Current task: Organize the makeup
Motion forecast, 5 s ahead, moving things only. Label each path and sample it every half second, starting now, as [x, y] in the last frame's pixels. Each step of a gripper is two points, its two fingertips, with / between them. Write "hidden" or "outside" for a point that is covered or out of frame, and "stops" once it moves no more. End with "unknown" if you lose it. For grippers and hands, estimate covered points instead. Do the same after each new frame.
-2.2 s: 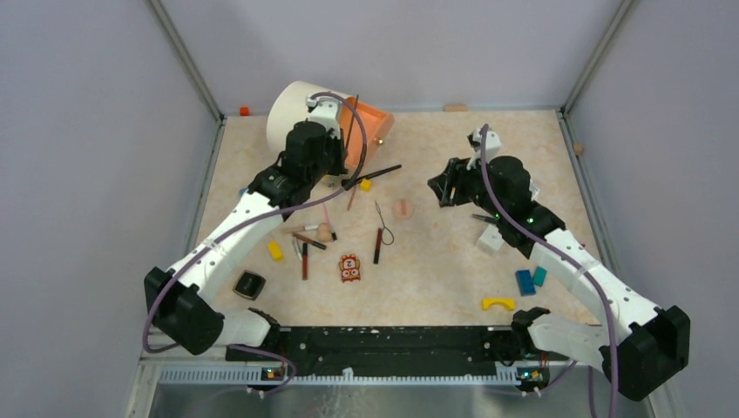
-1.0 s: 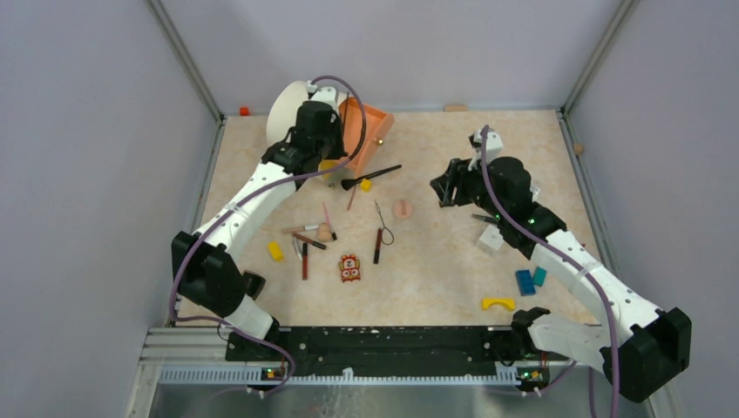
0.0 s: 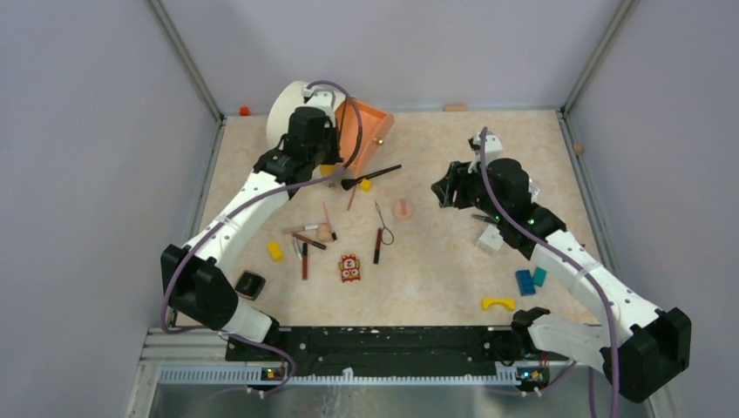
thin black makeup brush: [343, 120] [363, 152] [395, 208] [408, 239] stops
small white box: [491, 239] [491, 239] [491, 239] [491, 241] [492, 242] hidden hidden [368, 97] [349, 113] [344, 118] [343, 121]
robot's left gripper: [338, 147]/[338, 147] [378, 146]/[378, 146] [397, 229]/[397, 229] [396, 245]/[402, 248] [391, 241]/[400, 246] [373, 217]/[385, 223] [303, 177]/[323, 178] [266, 195]/[287, 193] stops
robot's right gripper: [434, 185]/[450, 182] [452, 187]/[470, 187] [493, 186]/[523, 197] [495, 230]/[523, 245] [484, 229]/[509, 243] [485, 231]/[503, 239] [442, 143]/[458, 147] [365, 97]/[377, 87] [346, 118]/[357, 105] [340, 125]/[349, 110] [337, 130]/[347, 116]

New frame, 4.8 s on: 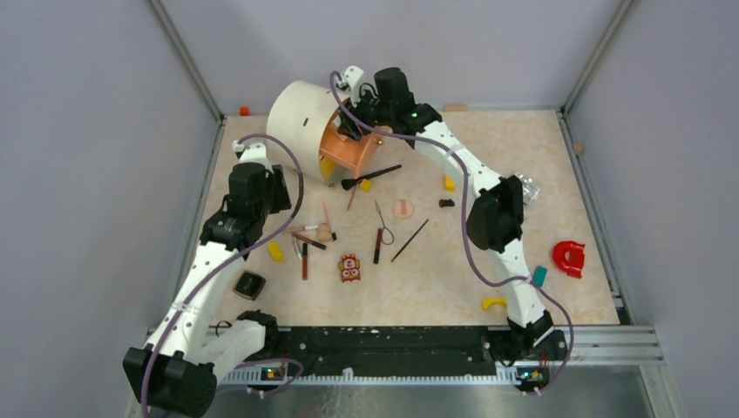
robot's left gripper: [265, 194]/[285, 191] [266, 194]/[286, 191] [266, 194]/[287, 191] [265, 194]/[287, 191] [264, 194]/[288, 191] [265, 193]/[288, 190] [264, 193]/[287, 190] [264, 193]/[287, 190] [261, 189]/[285, 184] [246, 227]/[275, 206] [241, 271]/[261, 244]
robot's right gripper: [338, 130]/[347, 116] [334, 127]/[344, 113] [331, 125]/[345, 108] [333, 123]/[347, 105] [350, 108]/[353, 106] [355, 121]/[355, 121] [349, 124]/[349, 124] [341, 126]/[341, 125] [349, 103]/[349, 103] [375, 98]/[377, 97] [385, 143]/[387, 143]

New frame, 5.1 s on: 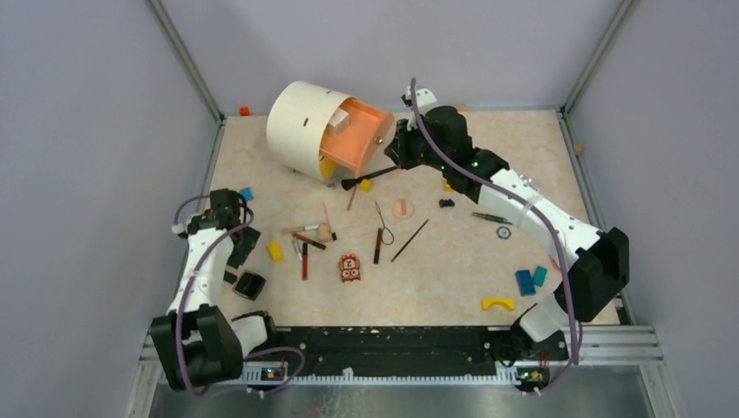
black square compact: [249, 285] [249, 285] [250, 284] [252, 280] [252, 267] [259, 217] [333, 144] [360, 119] [363, 120] [364, 127] [364, 134]
robot's left gripper: [234, 279]/[250, 249] [235, 295]/[249, 264] [241, 301]/[254, 272] [245, 290]/[255, 267] [242, 282]/[251, 257] [234, 228]/[248, 206] [322, 138]/[349, 131] [344, 94]/[371, 101] [349, 108]/[373, 118] [344, 110]/[369, 118] [345, 112]/[374, 123]
robot's right gripper: [385, 150]/[387, 149] [383, 161]/[385, 160] [381, 162]/[384, 161] [380, 163]/[383, 162] [381, 165]/[384, 164] [396, 162]/[400, 161] [414, 166]/[419, 165] [442, 169]/[447, 167] [442, 174]/[448, 172] stops

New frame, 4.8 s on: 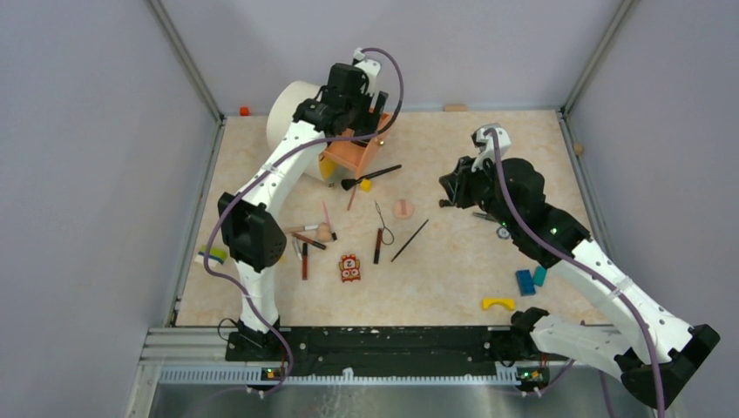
black square compact: [364, 134] [365, 135] [365, 135] [365, 135] [365, 135] [365, 135] [347, 126] hidden hidden hidden hidden
orange drawer: [357, 134] [358, 135] [358, 135] [358, 135] [358, 135] [358, 135] [347, 130] [336, 126] stops
robot's left gripper: [346, 112]/[374, 123] [341, 107]/[370, 118] [259, 106]/[287, 99] [253, 115]/[277, 103] [265, 108]/[286, 99] [270, 111]/[290, 103] [274, 111]/[293, 104] [276, 111]/[295, 104] [275, 109]/[294, 103] [264, 112]/[290, 103] [245, 130]/[274, 116]
robot's right gripper: [442, 177]/[447, 175] [432, 179]/[438, 177] [401, 177]/[406, 176] [400, 170]/[404, 169] [394, 157]/[398, 157] [390, 149]/[393, 150] [370, 144]/[373, 145] [346, 121]/[348, 122] [339, 120]/[341, 121] [402, 122]/[408, 122] [445, 144]/[457, 146]

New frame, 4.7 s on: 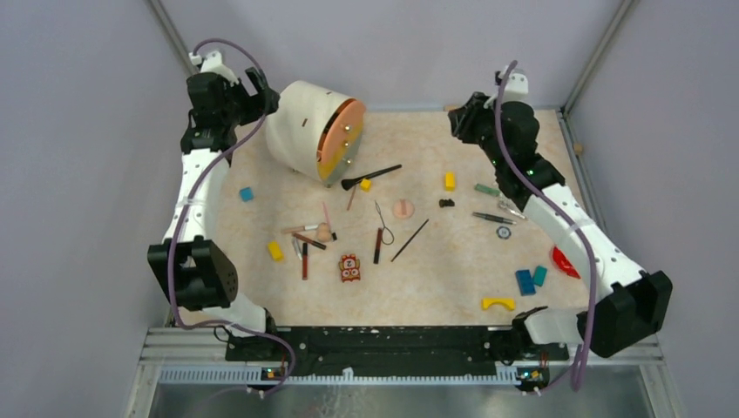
robot's left gripper: [249, 107]/[277, 95] [256, 148]/[286, 137] [277, 158]/[307, 153] stops
robot's right gripper: [450, 112]/[459, 113] [426, 156]/[439, 160] [371, 152]/[375, 154] [345, 119]/[347, 120] [350, 141]/[352, 143] [344, 140]/[349, 143] [341, 146]/[345, 149] [353, 152]/[355, 153] [371, 161]/[372, 162] [372, 150]/[378, 154] [376, 165]/[378, 167]

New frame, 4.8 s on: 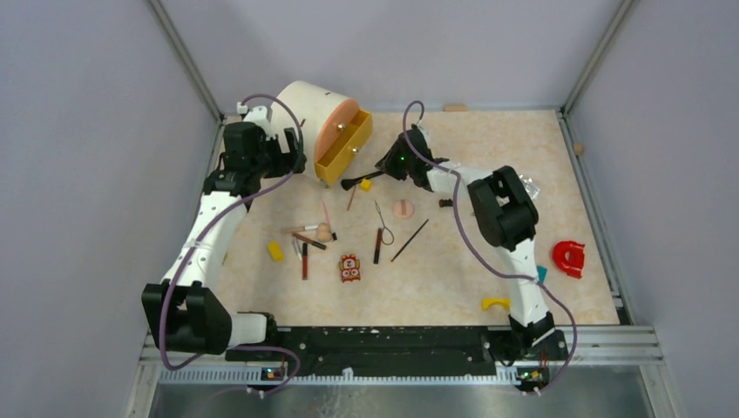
thin black makeup brush: [410, 240] [410, 240] [410, 240] [410, 240] [418, 246] [431, 251] [440, 254] stops
large black powder brush: [371, 177] [371, 178] [371, 179] [373, 198] [381, 223] [391, 234] stops
small yellow cube: [365, 185] [365, 186] [366, 187] [372, 204] [384, 229] [394, 241] stops
thin rose-gold stick: [352, 197] [352, 197] [352, 197] [357, 206] [367, 231] [374, 244] stops
black wire loop tool: [385, 225] [385, 225] [385, 225] [387, 232] [396, 248] [409, 254] stops
red lip gloss with black cap: [378, 246] [378, 246] [378, 246] [378, 246] [384, 250] [396, 258] stops
round pink powder puff: [403, 209] [403, 209] [403, 209] [403, 209] [410, 219] [418, 226] stops
robot's right gripper: [377, 165]/[382, 168] [365, 149]/[365, 149] [361, 168]/[361, 168] [361, 194]/[361, 194] [370, 220]/[370, 220] [380, 219]/[384, 220] [365, 164]/[375, 171] [357, 150]/[362, 157] [355, 150]/[359, 156] [353, 149]/[356, 155] [351, 147]/[353, 151]

